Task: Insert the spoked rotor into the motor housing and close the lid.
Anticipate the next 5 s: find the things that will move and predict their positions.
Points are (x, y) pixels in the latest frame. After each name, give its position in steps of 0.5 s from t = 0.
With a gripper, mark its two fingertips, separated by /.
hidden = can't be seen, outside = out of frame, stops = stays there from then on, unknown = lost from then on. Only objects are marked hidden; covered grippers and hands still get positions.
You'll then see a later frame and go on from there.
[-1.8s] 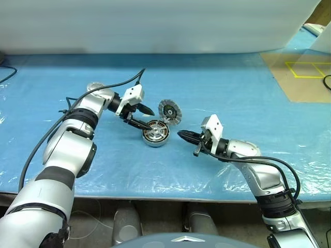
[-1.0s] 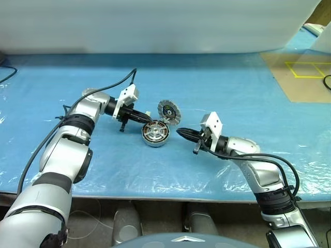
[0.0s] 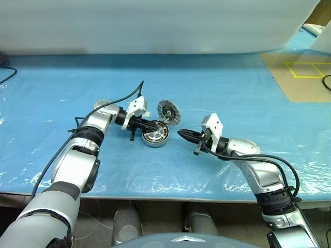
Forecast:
round silver lid: (170, 112) (170, 112) (170, 112) (170, 113) (162, 124) (159, 129) (158, 130) (157, 130) (156, 130) stops
left gripper: (159, 129)/(159, 128) (147, 112)/(148, 111) (158, 100)/(158, 98) (166, 98)/(166, 97) (156, 115)/(156, 114) (159, 120)/(160, 118) (157, 124)/(157, 123) (149, 126)/(150, 125) (140, 124)/(140, 123) (136, 128)/(135, 126) (132, 133)/(132, 131)
right gripper: (177, 132)/(178, 131) (177, 132)/(178, 131) (178, 133)/(179, 132) (179, 135)/(180, 133) (179, 134)/(180, 133) (178, 131)/(178, 130) (165, 129)/(175, 116) (156, 131)/(166, 115) (149, 134)/(158, 117) (147, 135)/(155, 119) (147, 135)/(154, 120)

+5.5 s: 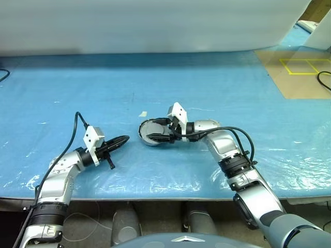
left gripper: (129, 138)/(129, 136) (129, 138)/(128, 137) (129, 139)/(128, 137) (129, 139)/(129, 137) (130, 139)/(129, 137) (132, 130)/(132, 128) (140, 122)/(140, 121) (145, 124)/(144, 122) stops
right gripper: (146, 136)/(152, 121) (144, 132)/(150, 118) (143, 131)/(150, 117) (142, 132)/(149, 116) (142, 131)/(150, 115) (143, 131)/(150, 116) (144, 131)/(151, 116) (144, 131)/(152, 116) (149, 128)/(160, 115) (157, 127)/(166, 124) (158, 125)/(164, 129)

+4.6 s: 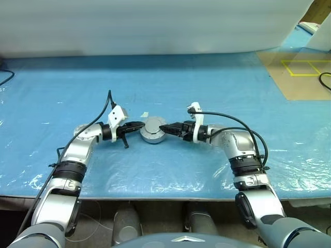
silver motor housing: (154, 131) (154, 131) (153, 131) (153, 132) (151, 133) (151, 134) (150, 134) (149, 132) (151, 119) (152, 115) (150, 115)
round silver lid: (154, 127) (154, 128) (153, 127) (152, 129) (151, 130) (151, 131) (150, 131) (149, 128) (151, 115) (152, 112) (150, 112)
left gripper: (145, 125)/(145, 123) (145, 123)/(145, 122) (145, 123)/(144, 122) (145, 123)/(145, 122) (146, 122)/(146, 121) (147, 122)/(146, 121) (147, 121)/(146, 120) (140, 115)/(139, 113) (124, 113)/(125, 107) (131, 119)/(135, 110) (141, 121)/(145, 112)
right gripper: (159, 127)/(167, 126) (158, 125)/(163, 130) (163, 126)/(162, 130) (163, 129)/(162, 132) (162, 130)/(162, 134) (161, 132)/(162, 135) (160, 132)/(161, 135) (159, 129)/(160, 133) (161, 118)/(161, 122) (162, 115)/(162, 119) (160, 115)/(160, 119)

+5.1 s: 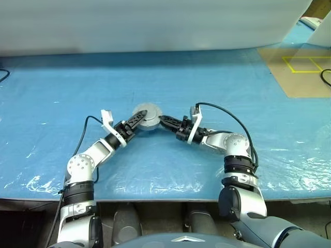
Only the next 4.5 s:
silver motor housing: (147, 117) (145, 119) (145, 121) (149, 122) (130, 112) (103, 106) (96, 106) (94, 107) (93, 108) (90, 109)
round silver lid: (147, 114) (145, 116) (145, 118) (149, 119) (129, 109) (102, 104) (96, 104) (94, 105) (92, 105) (89, 106)
left gripper: (142, 121)/(147, 110) (142, 119)/(147, 109) (143, 119)/(147, 108) (145, 119)/(149, 108) (126, 110)/(127, 99) (100, 104)/(98, 94) (94, 104)/(91, 94) (89, 102)/(76, 92) (112, 92)/(93, 89) (137, 122)/(122, 110)
right gripper: (158, 117)/(158, 121) (156, 118)/(157, 123) (156, 117)/(157, 123) (160, 107)/(161, 118) (162, 103)/(163, 114) (161, 104)/(162, 115) (160, 106)/(162, 116) (157, 111)/(163, 115) (157, 110)/(168, 103) (158, 122)/(170, 110)

